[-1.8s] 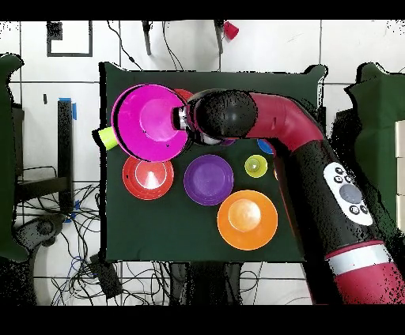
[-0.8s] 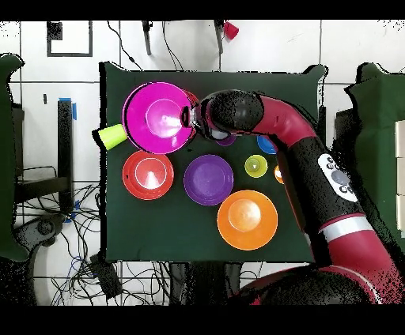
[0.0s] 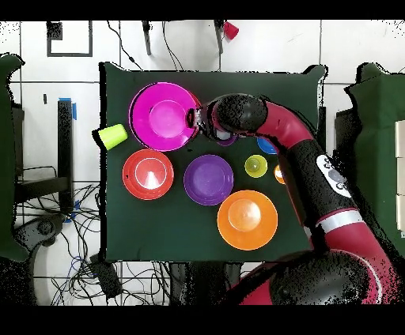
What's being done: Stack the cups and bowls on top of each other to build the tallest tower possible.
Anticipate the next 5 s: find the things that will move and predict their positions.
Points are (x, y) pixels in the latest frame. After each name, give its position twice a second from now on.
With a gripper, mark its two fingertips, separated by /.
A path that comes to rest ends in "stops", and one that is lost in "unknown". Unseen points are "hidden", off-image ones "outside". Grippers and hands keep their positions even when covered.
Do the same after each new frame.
magenta bowl: (164, 116) (174, 117) (171, 121) (170, 119) (170, 116) (175, 113) stops
gripper: (192, 121)/(192, 121) (202, 121)/(202, 121) (197, 121)/(197, 121) (195, 123)/(195, 123) (194, 124)/(197, 124) (190, 123)/(202, 123) (197, 115)/(209, 115) (202, 109)/(216, 109) (195, 105)/(210, 105) (200, 111)/(214, 111) (210, 120)/(224, 120)

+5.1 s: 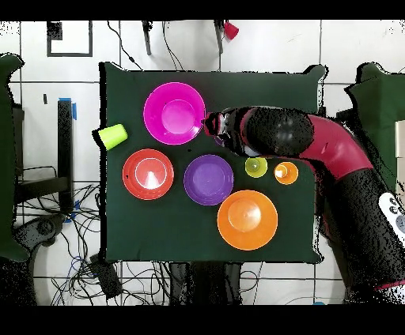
gripper: (209, 119)/(223, 120) (225, 136)/(239, 136) (235, 144)/(249, 144) (216, 144)/(229, 142) (189, 144)/(202, 140) (172, 150)/(185, 144) (157, 157)/(170, 151) (161, 161)/(173, 156) (164, 162)/(176, 157) (164, 169)/(176, 166) (161, 175)/(173, 172)

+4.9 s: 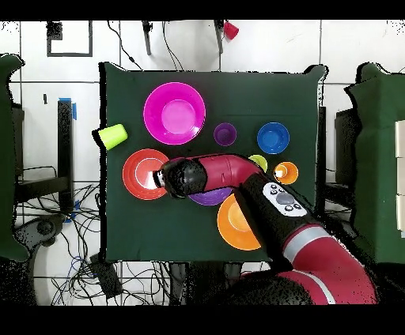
red bowl: (148, 174) (148, 174) (148, 173) (152, 174) (154, 176) stops
gripper: (162, 175)/(173, 171) (159, 176)/(171, 173) (161, 179)/(172, 175) (163, 179)/(174, 176) (165, 175)/(176, 172) (178, 174)/(189, 170) (187, 174)/(199, 171) (183, 174)/(195, 171) (175, 176)/(187, 172) (170, 178)/(181, 174) (170, 169)/(182, 166)

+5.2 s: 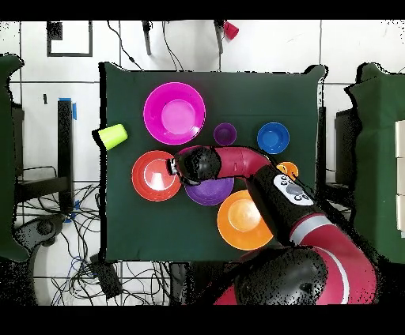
red bowl: (157, 176) (157, 176) (157, 176) (156, 176) (155, 177) (153, 178) (155, 175) (161, 168) (165, 162) (160, 160) (152, 157)
gripper: (172, 165)/(183, 163) (172, 165)/(183, 162) (172, 165)/(183, 162) (168, 167)/(179, 164) (170, 166)/(175, 164) (173, 165)/(173, 165) (173, 164)/(173, 164) (180, 158)/(180, 158) (188, 152)/(188, 152) (183, 150)/(183, 150) (177, 147)/(177, 147)

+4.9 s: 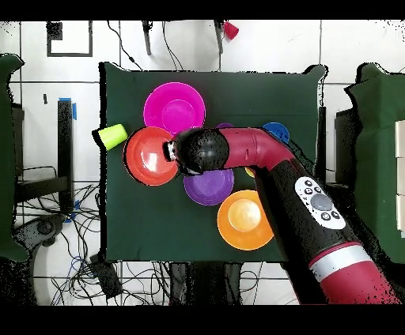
red bowl: (153, 156) (152, 159) (154, 146) (147, 114) (153, 98) (162, 90) (171, 94) (174, 98) (178, 110) (176, 115) (176, 115)
gripper: (177, 147)/(177, 147) (178, 150)/(178, 150) (179, 133)/(179, 133) (173, 100)/(173, 100) (178, 87)/(178, 87) (188, 83)/(188, 83) (195, 85)/(195, 85) (194, 85)/(194, 85) (188, 86)/(200, 84) (187, 85)/(199, 83) (186, 82)/(199, 80)

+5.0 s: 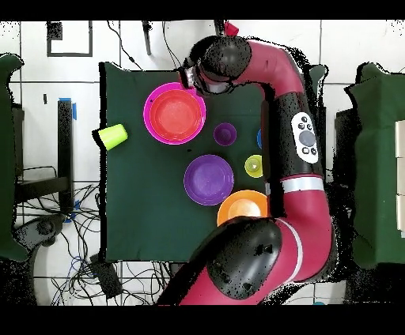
gripper: (186, 83)/(199, 81) (196, 81)/(210, 78) (225, 102)/(239, 99) (238, 121)/(251, 119) (224, 124)/(236, 120) (207, 122)/(219, 117) (198, 127)/(209, 122) (196, 128)/(207, 124) (197, 129)/(208, 124) (206, 124)/(218, 119) (209, 124)/(220, 118)

